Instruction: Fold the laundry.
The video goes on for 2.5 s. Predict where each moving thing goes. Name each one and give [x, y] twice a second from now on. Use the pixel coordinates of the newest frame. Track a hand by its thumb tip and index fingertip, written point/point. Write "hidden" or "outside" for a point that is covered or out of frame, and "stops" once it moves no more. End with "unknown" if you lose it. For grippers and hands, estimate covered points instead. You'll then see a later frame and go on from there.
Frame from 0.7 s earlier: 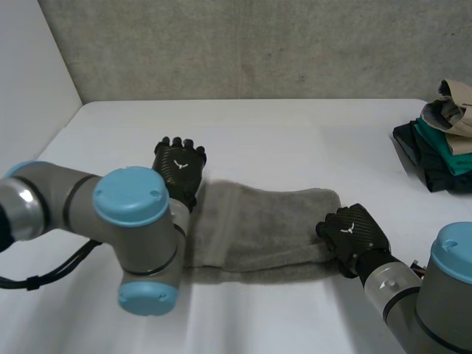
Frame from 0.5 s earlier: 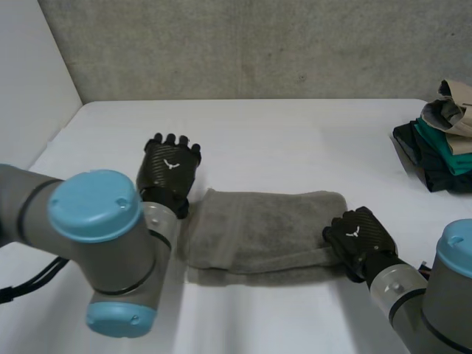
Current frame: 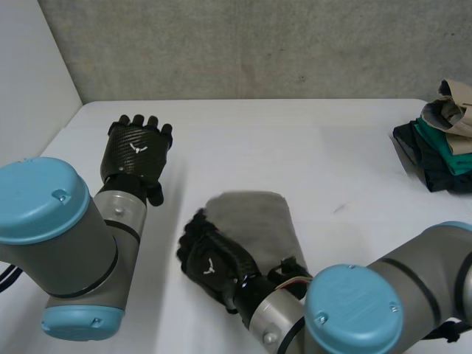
gray towel: [252, 245] [253, 246] [253, 246] [253, 246] [261, 206] [270, 166]
left robot hand: [156, 201]/[167, 128] [230, 226]/[243, 152] [232, 209]/[258, 132] [251, 214]/[290, 136] [250, 199]/[292, 119] [237, 176]/[277, 94]
right robot hand: [195, 271]/[181, 254] [284, 249]/[264, 176] [283, 274]/[252, 203] [274, 282]/[243, 225] [274, 221]/[255, 178] [279, 162]/[270, 125]

